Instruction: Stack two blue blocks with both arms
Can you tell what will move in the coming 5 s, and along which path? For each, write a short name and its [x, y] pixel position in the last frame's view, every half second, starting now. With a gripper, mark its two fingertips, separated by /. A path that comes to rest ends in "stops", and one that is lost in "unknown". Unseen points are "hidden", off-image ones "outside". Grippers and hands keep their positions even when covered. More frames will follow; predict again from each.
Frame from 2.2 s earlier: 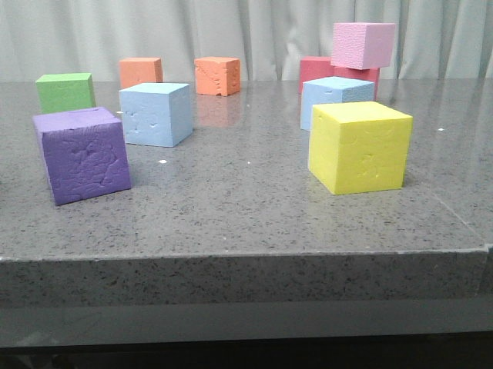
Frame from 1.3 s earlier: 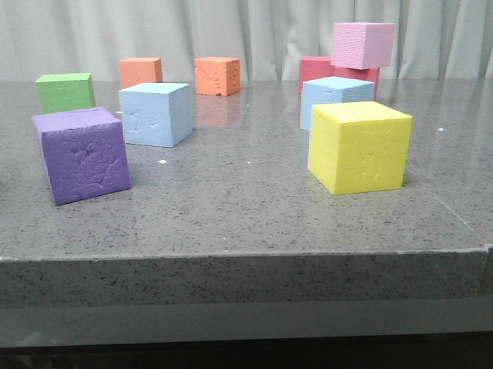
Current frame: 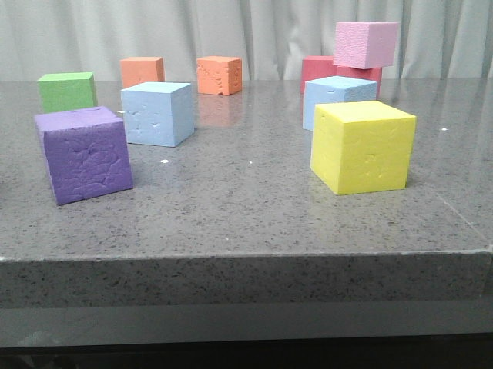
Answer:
light blue block: [337, 105] [337, 105] [337, 105] [337, 105] [337, 105] [337, 105] [337, 105] [337, 104] [335, 104] [304, 69] [226, 77]
robot's right gripper: outside outside outside outside outside outside [333, 39]/[375, 39] [310, 84]/[349, 83] [310, 87]/[339, 86] [281, 35]/[310, 39] [193, 44]/[227, 45]

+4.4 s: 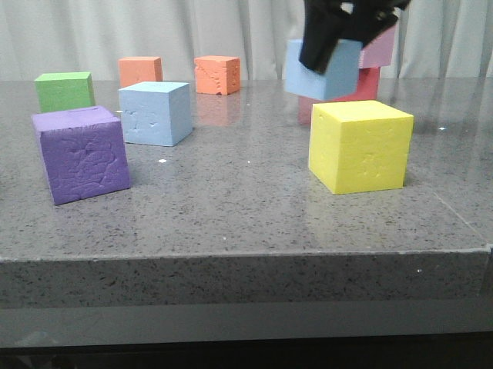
light blue block: [323, 69] [226, 71] [223, 102] [219, 124] stops
robot's right gripper: [295, 45]/[324, 47] [201, 41]/[234, 43] [192, 78]/[227, 78] [182, 95]/[224, 95] [175, 22]/[226, 30] outside outside outside outside outside outside

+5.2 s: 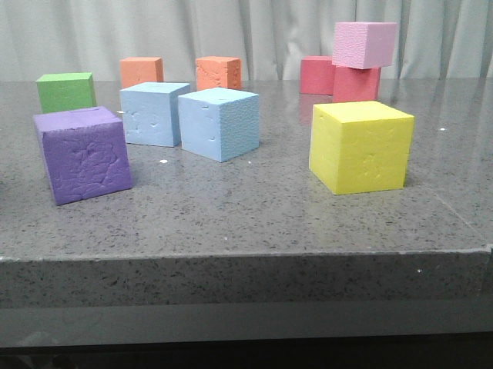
light blue block: [156, 114] [156, 114] [156, 114] [156, 114] [155, 113] [153, 113] [157, 69] [179, 45] [213, 35] [222, 58] [223, 61]
robot's left gripper: outside outside outside [140, 42]/[189, 44] [143, 50]/[191, 52] [151, 64]/[186, 66] [152, 34]/[185, 35] outside outside [215, 2]/outside [211, 16]/[253, 11]

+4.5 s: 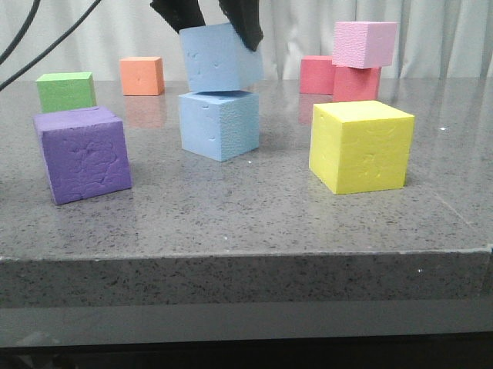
robot's left gripper: [215, 2]/outside [211, 16]/[253, 11] [208, 19]/[255, 13] [208, 19]/[255, 13] [209, 9]/[257, 2] outside outside outside outside outside outside

